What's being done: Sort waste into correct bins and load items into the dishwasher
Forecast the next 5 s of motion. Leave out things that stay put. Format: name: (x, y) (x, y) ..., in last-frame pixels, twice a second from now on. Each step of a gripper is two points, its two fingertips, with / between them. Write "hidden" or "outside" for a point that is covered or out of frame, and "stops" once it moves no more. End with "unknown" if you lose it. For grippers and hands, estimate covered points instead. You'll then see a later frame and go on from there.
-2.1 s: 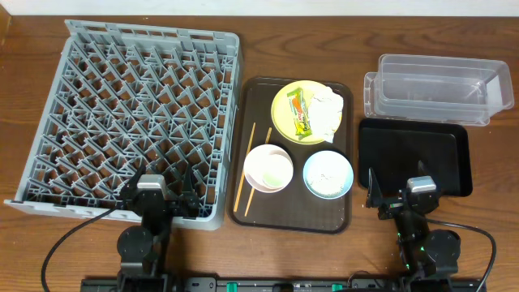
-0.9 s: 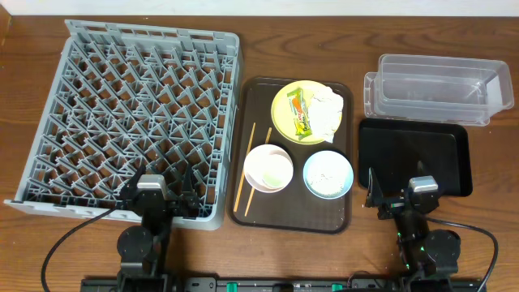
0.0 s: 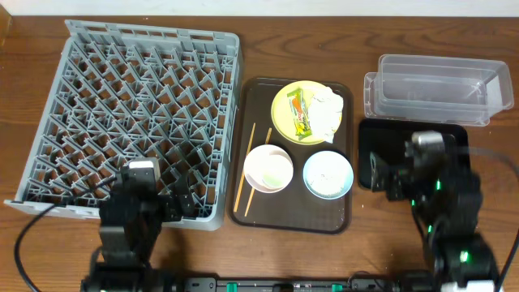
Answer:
green and yellow snack wrapper: (299, 113) (299, 113) (299, 113) (299, 113) (299, 113) hidden hidden hidden (453, 90) stops
crumpled white napkin: (325, 113) (325, 113) (325, 113) (325, 113) (325, 113) (325, 113) (325, 113) (325, 113) (321, 114) (324, 105) (364, 87)
robot's right gripper: (372, 153)/(417, 148) (330, 114)/(368, 100) (285, 111)/(312, 100) (292, 123)/(308, 120) (302, 121)/(302, 121) (380, 74)/(380, 74) (406, 60)/(428, 74) (330, 91)/(357, 92) (310, 113)/(337, 113) (324, 120)/(324, 120) (398, 65)/(398, 65)

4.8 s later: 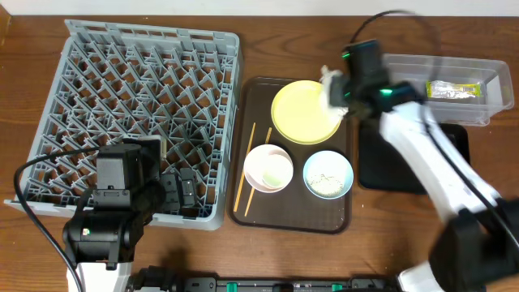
crumpled white napkin: (332, 92) (400, 82) (416, 97) stops
light blue bowl: (328, 174) (328, 174) (328, 174) (328, 174) (328, 174) (328, 174) (328, 175) (328, 178) (331, 174) (371, 144) (372, 144)
rice: (328, 178) (328, 178) (328, 178) (328, 178) (328, 178) hidden hidden hidden hidden (371, 152) (379, 157)
robot's right gripper: (349, 84)/(349, 84) (436, 65)/(436, 65) (416, 70)/(451, 86) (358, 129)/(380, 132) (326, 166)/(348, 161) (304, 186)/(320, 179) (304, 195)/(313, 191) (308, 193)/(309, 192) (309, 178)/(309, 178) (351, 141)/(351, 141) (360, 135)/(360, 135)

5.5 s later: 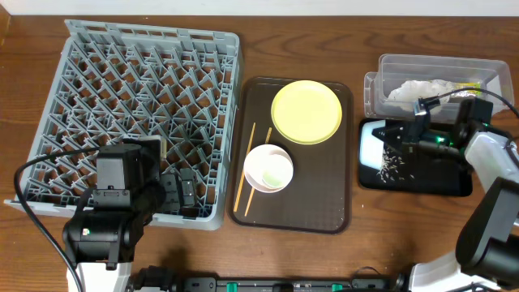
light blue bowl: (373, 144) (391, 140) (424, 138) (439, 142) (410, 135) (376, 125) (323, 103) (314, 107) (306, 110) stops
rice: (387, 161) (388, 167) (397, 162) (407, 163) stops
white cup: (273, 170) (273, 170) (273, 170) (273, 170) (273, 170) (273, 170) (273, 170) (273, 170) (273, 170) (282, 160) (296, 143)
robot's left gripper: (151, 180)/(194, 177) (151, 180)/(194, 177) (151, 180)/(194, 177) (151, 180)/(194, 177) (151, 180)/(194, 177) (151, 180)/(194, 177) (151, 180)/(194, 177) (151, 180)/(194, 177) (151, 168)/(194, 165) (160, 173)/(201, 171) (160, 177)/(201, 174)
robot's right gripper: (375, 132)/(375, 132) (398, 127)/(398, 127) (436, 126)/(436, 126) (454, 129)/(454, 129) (450, 128)/(450, 128) (377, 114)/(377, 114) (307, 109)/(307, 109) (292, 123)/(292, 123) (311, 131)/(332, 122) (300, 154)/(314, 148) (291, 172)/(291, 172)

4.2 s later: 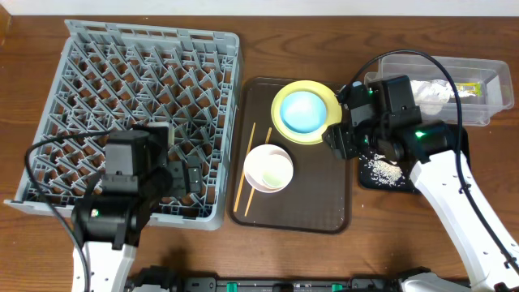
white cup: (273, 170) (287, 153) (302, 136) (304, 123) (280, 128) (276, 131) (272, 128) (265, 121) (258, 115) (218, 139) (178, 162)
robot's left gripper: (158, 165)/(200, 163) (160, 176)/(201, 174) (160, 177)/(201, 175) (206, 146)/(238, 151) (257, 130)/(265, 142) (280, 133)/(283, 145) (280, 131)/(283, 145) (280, 131)/(283, 142) (251, 117)/(265, 124) (149, 165)/(176, 158) (130, 175)/(157, 166)
robot's right gripper: (323, 138)/(346, 130) (289, 169)/(301, 163) (293, 167)/(293, 167) (324, 120)/(324, 120) (293, 125)/(293, 125) (291, 127)/(291, 127) (291, 129)/(291, 129) (292, 131)/(292, 131) (314, 124)/(317, 123) (348, 139)/(358, 139) (361, 142)/(372, 141)

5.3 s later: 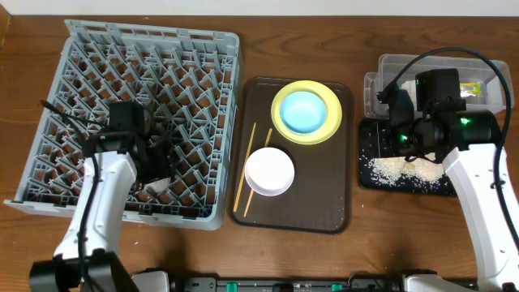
pale pink bowl: (269, 172) (269, 172) (269, 172) (269, 172) hidden (195, 110) (180, 111) (159, 111) (157, 115) stops
wooden chopstick: (258, 172) (258, 172) (258, 172) (258, 172) (266, 172) (271, 173) stops
robot's left gripper: (132, 179)/(165, 169) (127, 155)/(168, 142) (237, 142)/(275, 154) (285, 181)/(301, 192) (296, 178)/(297, 179) (240, 117)/(240, 117) (175, 92)/(175, 91) (146, 102)/(145, 94) (108, 114)/(111, 94) (185, 140)/(222, 135) (256, 163)/(291, 166)
robot's right gripper: (362, 142)/(373, 142) (358, 145)/(378, 144) (391, 148)/(435, 158) (400, 149)/(443, 162) stops

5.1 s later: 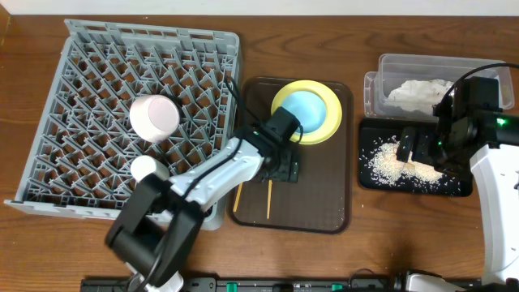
light blue bowl: (302, 112) (302, 112) (302, 112) (314, 114) stops
wooden chopstick: (271, 173) (271, 173) (277, 177) (256, 157) (213, 134) (217, 155) stops
wooden chopstick: (245, 167) (245, 167) (245, 167) (245, 167) (245, 167) (245, 167) (245, 167) (250, 169) (253, 171) (223, 132) (212, 135)
yellow plate: (307, 112) (307, 112) (307, 112) (317, 113) stops
robot's left gripper: (258, 169)/(292, 172) (261, 170)/(281, 173) (274, 179)/(281, 181) (255, 162)/(256, 162) (211, 140)/(212, 141) (197, 140)/(220, 143) (241, 158)/(264, 165) (241, 172)/(262, 179) (250, 179)/(250, 179) (219, 143)/(220, 143) (197, 139)/(212, 141)

